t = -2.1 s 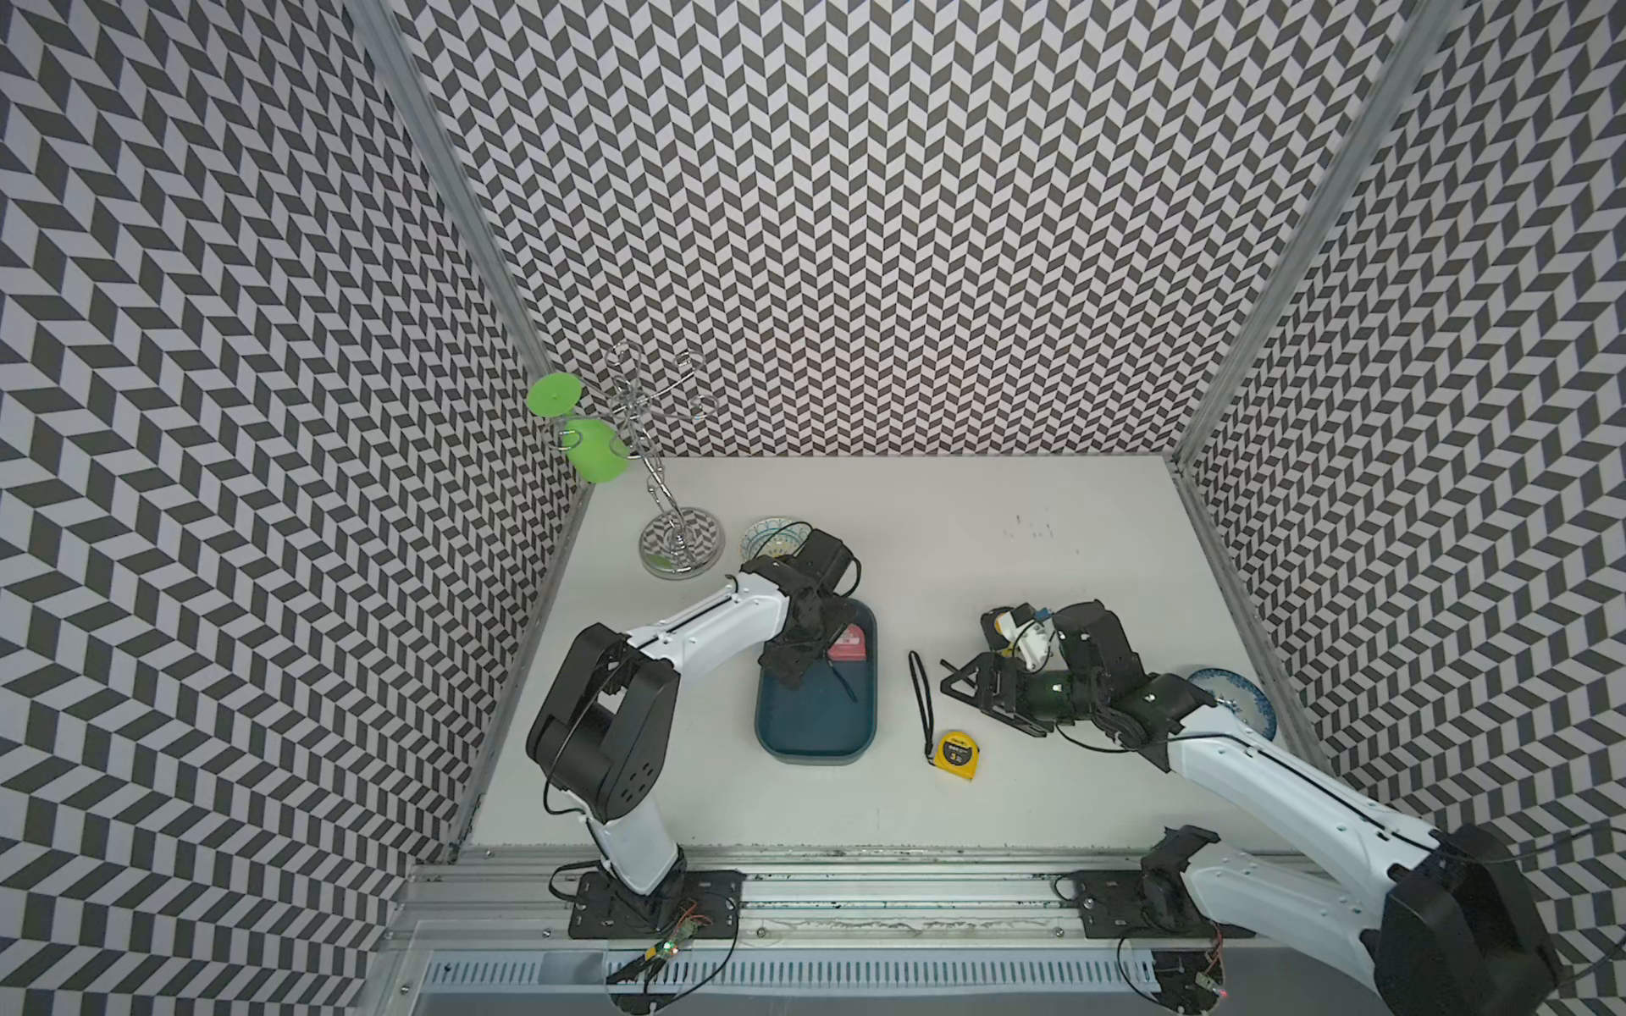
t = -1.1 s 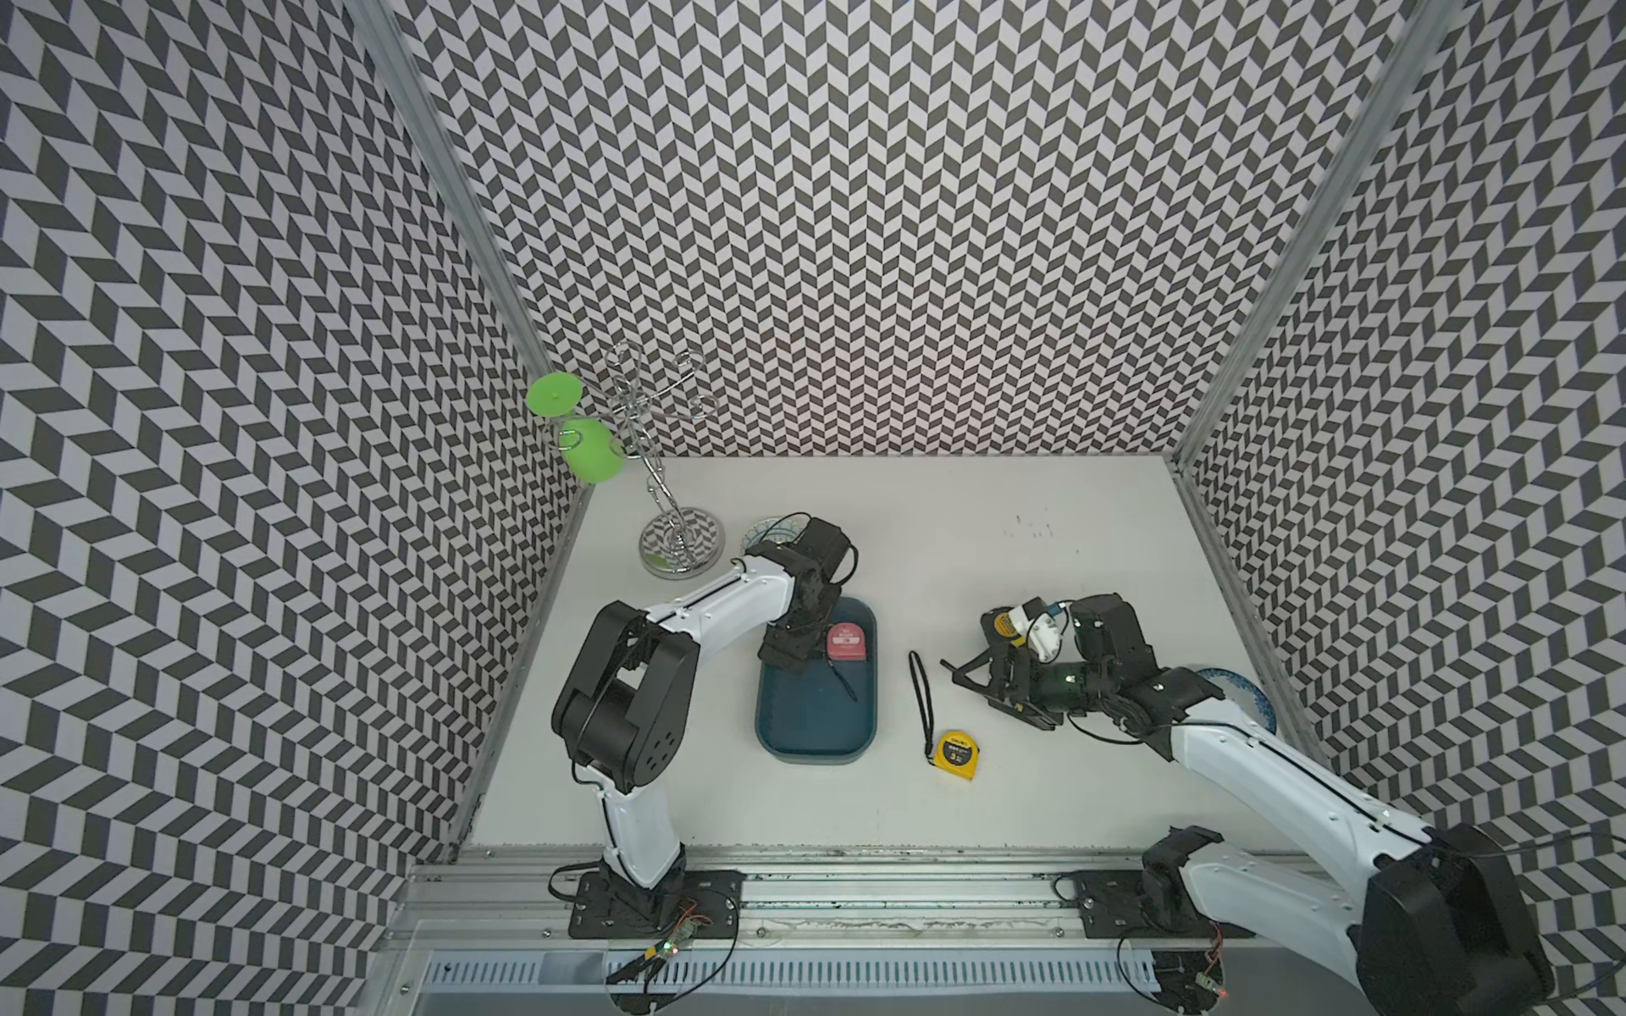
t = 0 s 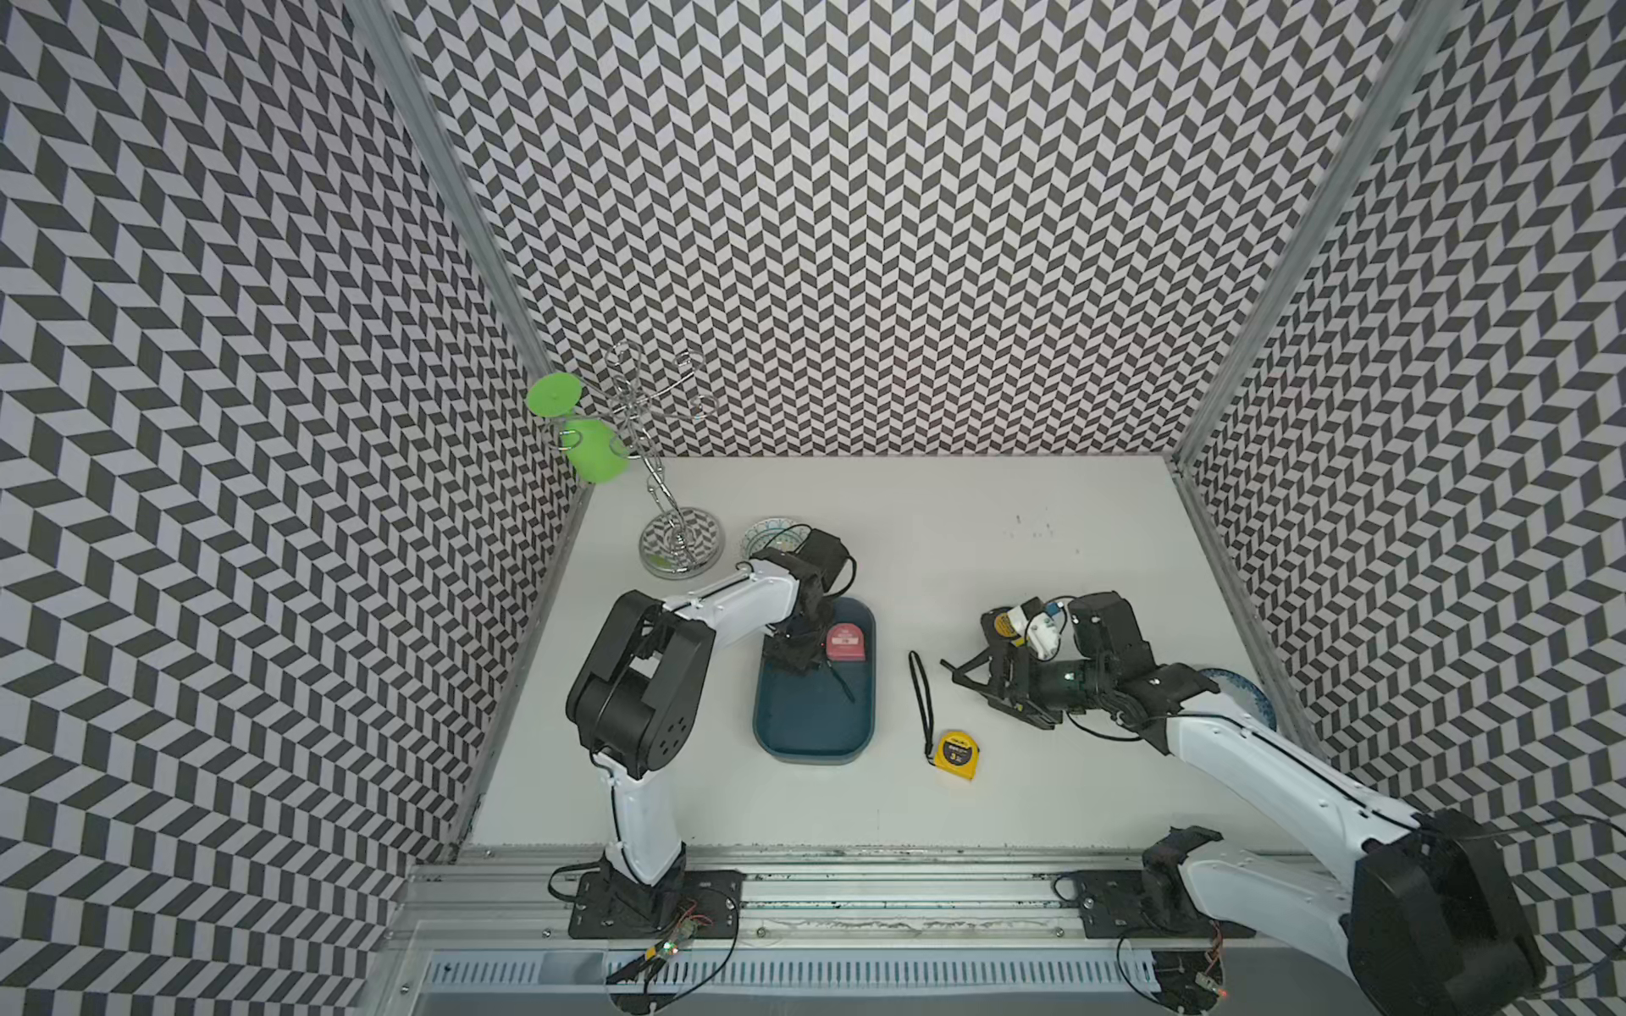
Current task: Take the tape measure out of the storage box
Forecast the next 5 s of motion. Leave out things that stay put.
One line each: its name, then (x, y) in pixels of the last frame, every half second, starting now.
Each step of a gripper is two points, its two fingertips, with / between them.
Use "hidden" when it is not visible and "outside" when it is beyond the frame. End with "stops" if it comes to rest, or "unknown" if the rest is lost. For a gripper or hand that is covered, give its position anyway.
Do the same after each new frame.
small black tape measure: hidden hidden (833, 615) (880, 594) (916, 597) (926, 599) (931, 599) (933, 605) (934, 614) (936, 625) (938, 639)
robot's left gripper: (796, 670)/(813, 636) (800, 668)/(819, 634) (823, 644)/(845, 606) (877, 607)/(901, 568) (909, 618)/(934, 579) (926, 620)/(952, 581) (924, 622)/(962, 569) (870, 592)/(925, 549) (827, 605)/(892, 589) (813, 637)/(878, 630) (810, 641)/(874, 636)
robot's right gripper: (954, 676)/(989, 701) (954, 673)/(988, 697) (950, 661)/(982, 683) (927, 629)/(955, 642) (926, 597)/(949, 609) (922, 596)/(938, 604) (926, 595)/(937, 601) (926, 600)/(937, 608) (934, 605)/(944, 615) (931, 633)/(943, 645) (932, 644)/(952, 663)

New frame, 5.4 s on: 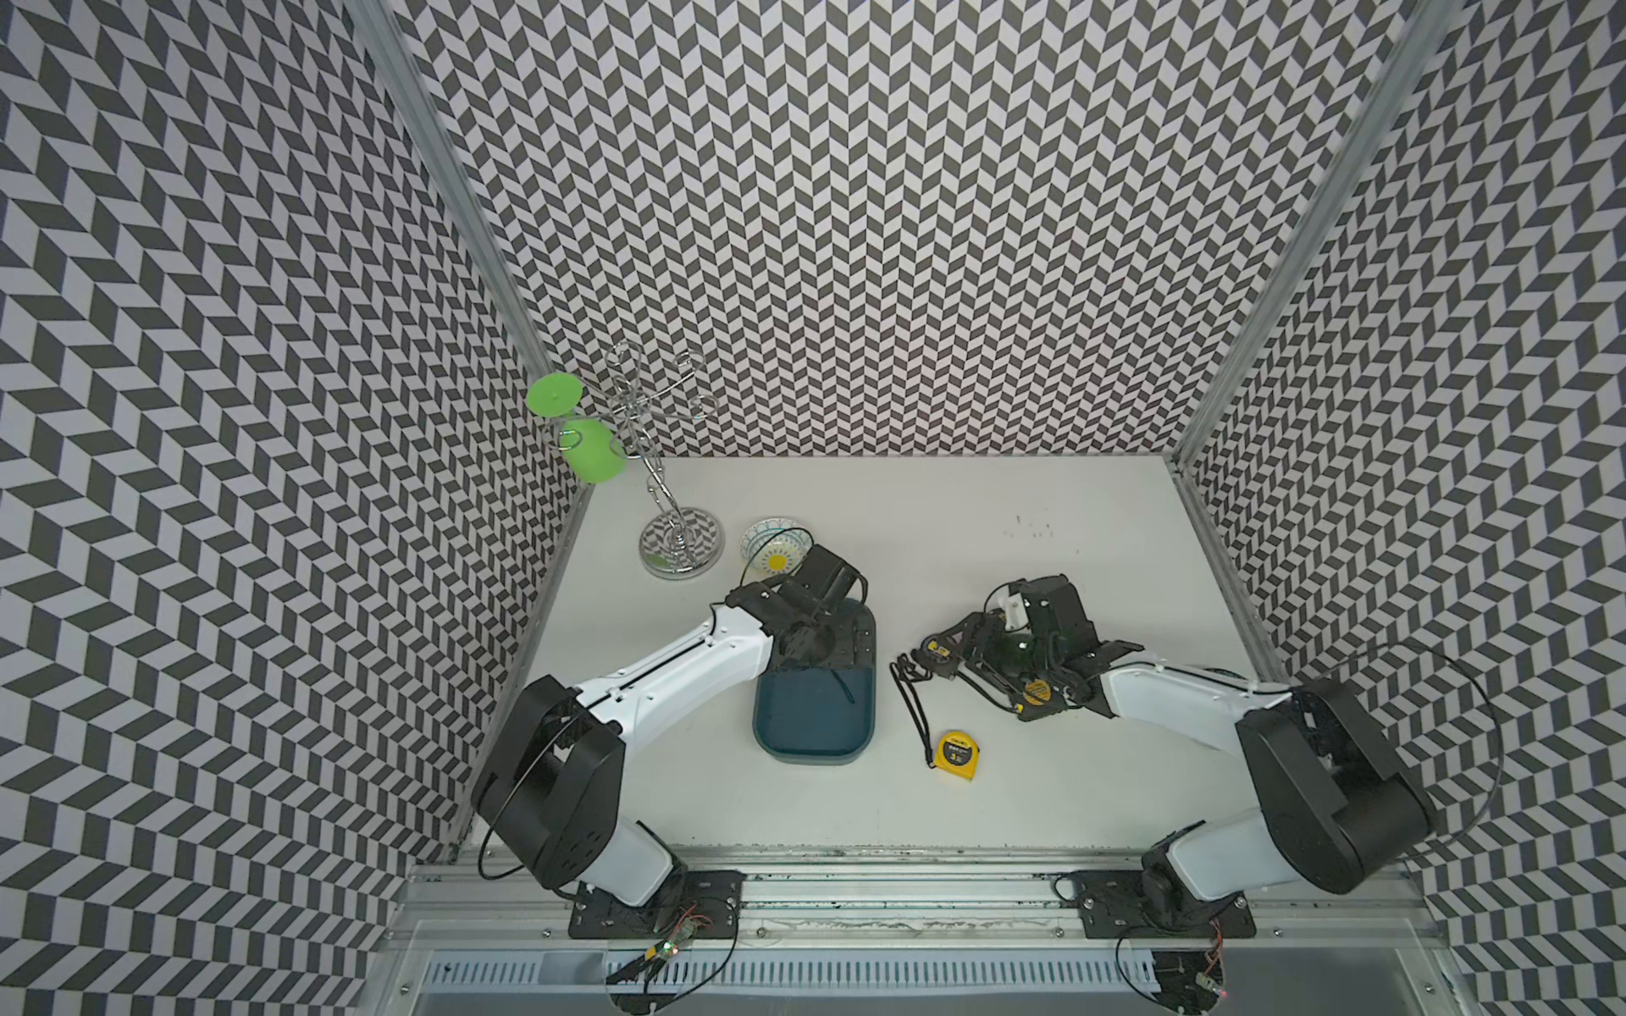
pink tape measure: hidden hidden hidden hidden hidden (846, 643) (842, 643) (839, 644) (841, 634) (845, 616) (858, 582)
robot's left gripper: (803, 652)/(867, 648) (800, 667)/(863, 666) (804, 656)/(865, 653) (809, 648)/(869, 645) (802, 646)/(860, 642) (811, 637)/(866, 633) (817, 638)/(865, 638) (822, 640)/(858, 640) (821, 647)/(858, 644) (823, 618)/(861, 611) (839, 573)/(878, 560)
robot's right gripper: (939, 638)/(966, 662) (949, 629)/(984, 659) (949, 631)/(988, 664) (949, 631)/(989, 664) (948, 632)/(987, 664) (949, 630)/(989, 664) (946, 630)/(985, 664) (946, 628)/(984, 662) (946, 628)/(985, 661) (939, 631)/(977, 662) (903, 623)/(940, 642)

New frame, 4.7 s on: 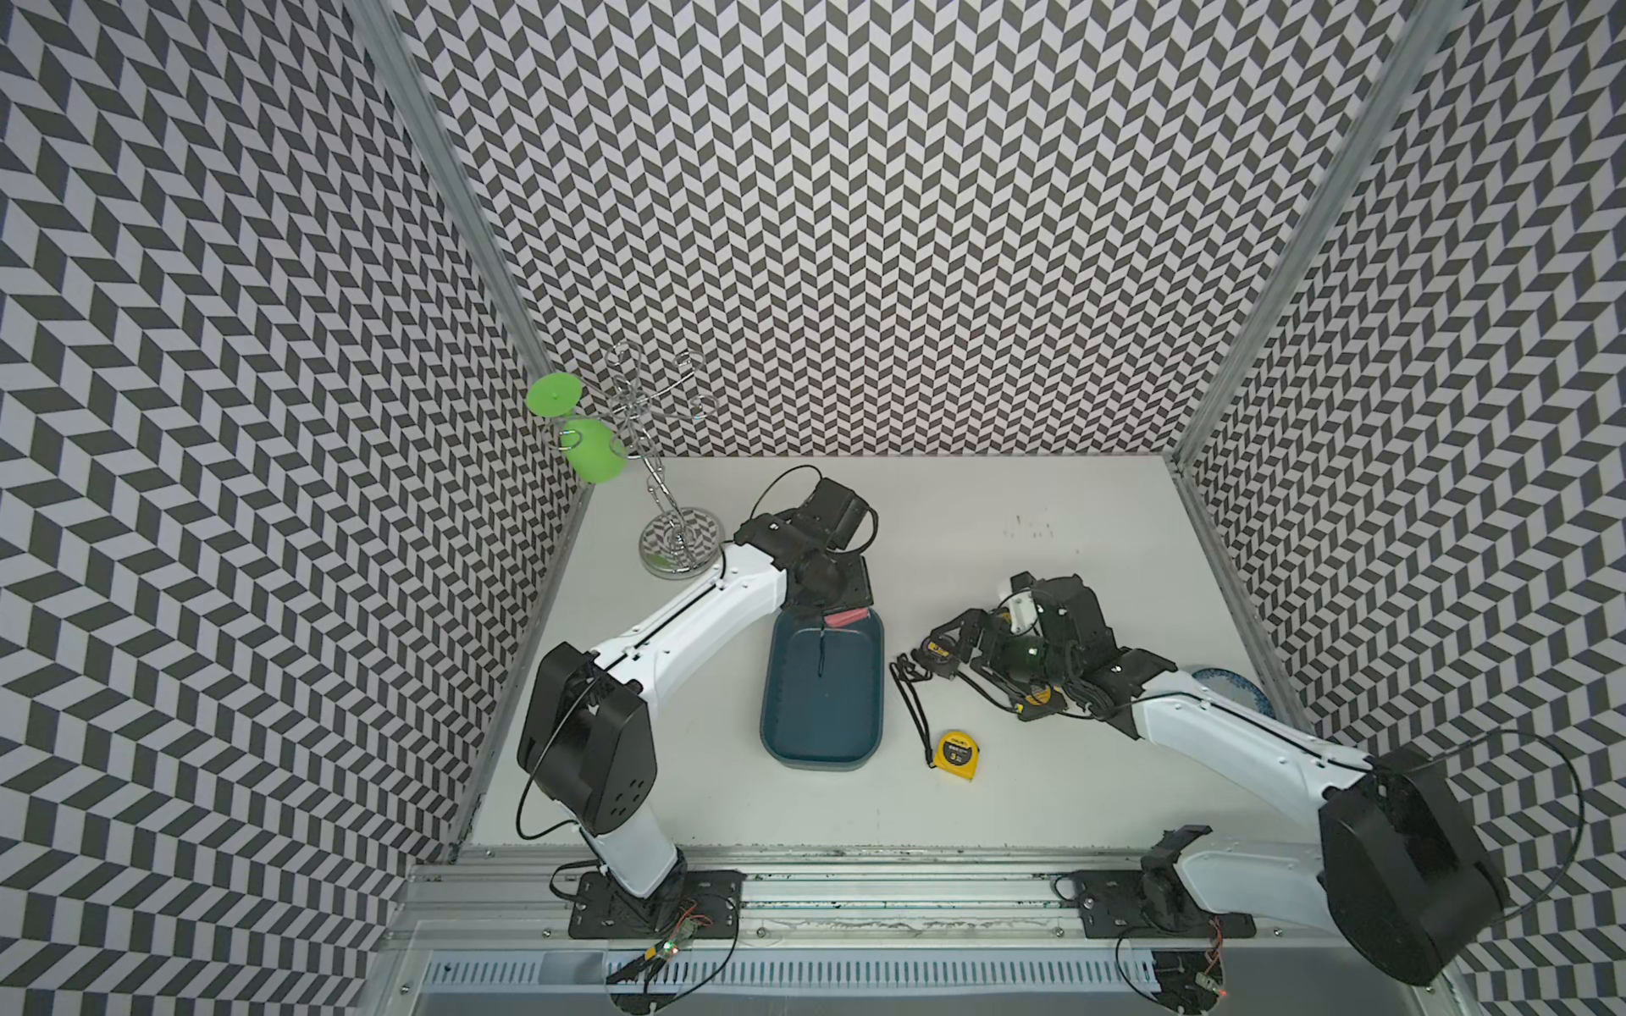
pink tape measure: (846, 610) (862, 579) (874, 575) (887, 577) (903, 581) (964, 626) (1006, 700) (1014, 736) (1014, 759) stops
robot's left gripper: (826, 604)/(865, 595) (842, 572)/(880, 556) (853, 575)/(884, 547) (878, 581)/(908, 551) (878, 586)/(912, 552) (854, 584)/(909, 546) (832, 607)/(891, 576) (822, 616)/(880, 585) (816, 623)/(875, 594) (811, 624)/(870, 594) (772, 608)/(836, 588)
robot's right gripper: (931, 635)/(970, 664) (894, 612)/(929, 626) (887, 591)/(920, 599) (884, 576)/(907, 580) (892, 577)/(901, 578) (968, 621)/(975, 625) (1008, 701)/(1015, 708) (1015, 737)/(1022, 748) (1011, 759)/(1020, 770) (1012, 753)/(1043, 784) (994, 669)/(1050, 699)

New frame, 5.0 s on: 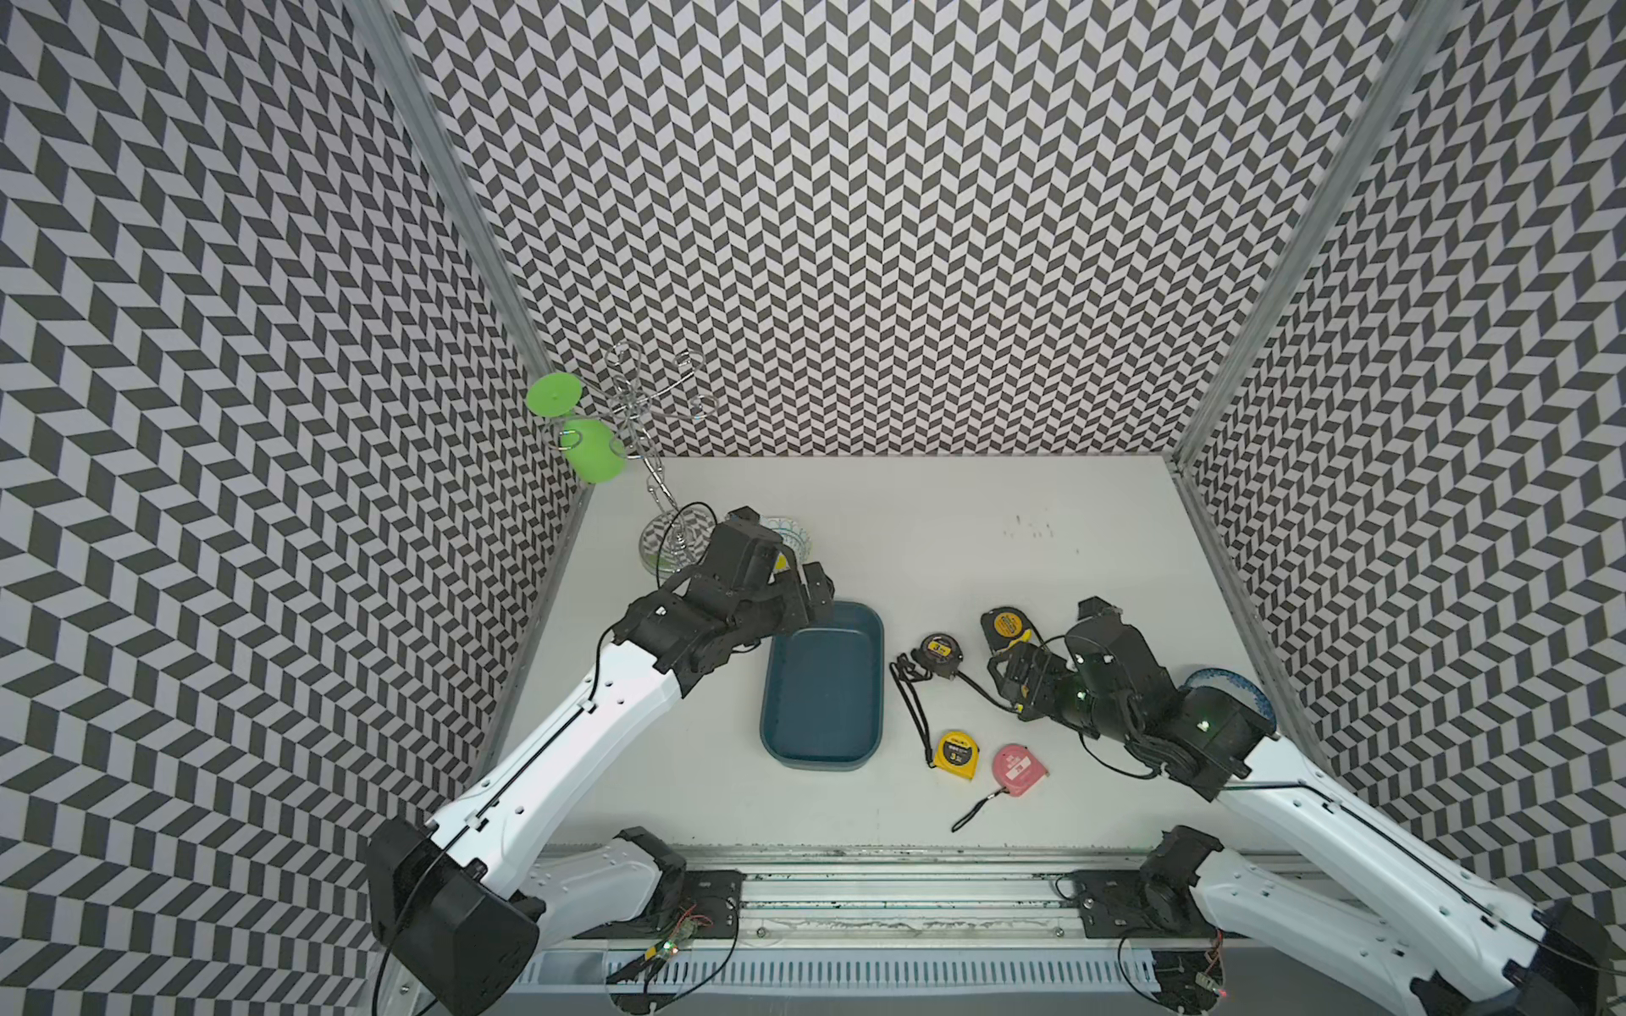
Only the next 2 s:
robot's left gripper: (766, 604)/(830, 586) (694, 589)/(756, 575) (665, 593)/(727, 585) (653, 584)/(715, 579) (650, 581)/(713, 576)
robot's right gripper: (992, 662)/(1049, 690) (1012, 569)/(1075, 583) (1078, 579)/(1144, 591) (1085, 573)/(1152, 585) (1091, 572)/(1159, 585)

